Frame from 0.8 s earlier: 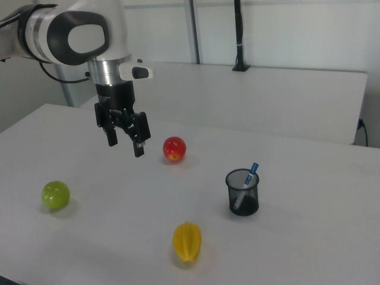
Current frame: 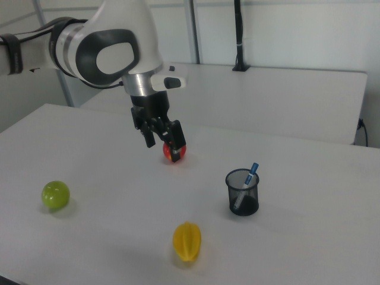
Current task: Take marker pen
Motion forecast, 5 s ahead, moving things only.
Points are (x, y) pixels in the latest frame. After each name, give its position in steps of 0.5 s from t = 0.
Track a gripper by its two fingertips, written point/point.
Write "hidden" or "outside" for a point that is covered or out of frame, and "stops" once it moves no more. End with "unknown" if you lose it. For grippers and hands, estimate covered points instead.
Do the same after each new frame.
blue and white marker pen: (246, 186) (246, 186) (246, 186) (246, 186) (246, 186) (246, 186) (246, 186) (246, 186) (246, 186) (247, 177) (248, 151)
gripper: (180, 159)/(157, 146) (227, 171)/(204, 156) (271, 178)/(248, 162) (272, 174)/(249, 159) (272, 174)/(252, 160) (269, 176)/(251, 162) (265, 176)/(251, 164) (264, 174)/(253, 165) (260, 172)/(256, 168) (261, 168)/(257, 165) (265, 138)/(261, 135)

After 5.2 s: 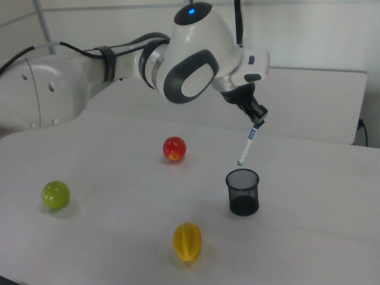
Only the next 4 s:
blue and white marker pen: (249, 141) (201, 141) (163, 149) (145, 172) (127, 195) (117, 210) (119, 213) (120, 217) (121, 219)
gripper: (262, 123)/(258, 120) (223, 119)/(219, 116) (167, 129)/(163, 126) (142, 157)/(138, 155) (135, 184)/(131, 182) (133, 195)/(127, 193) (136, 198)/(125, 194) (155, 166)/(133, 157) (140, 158)/(118, 148)

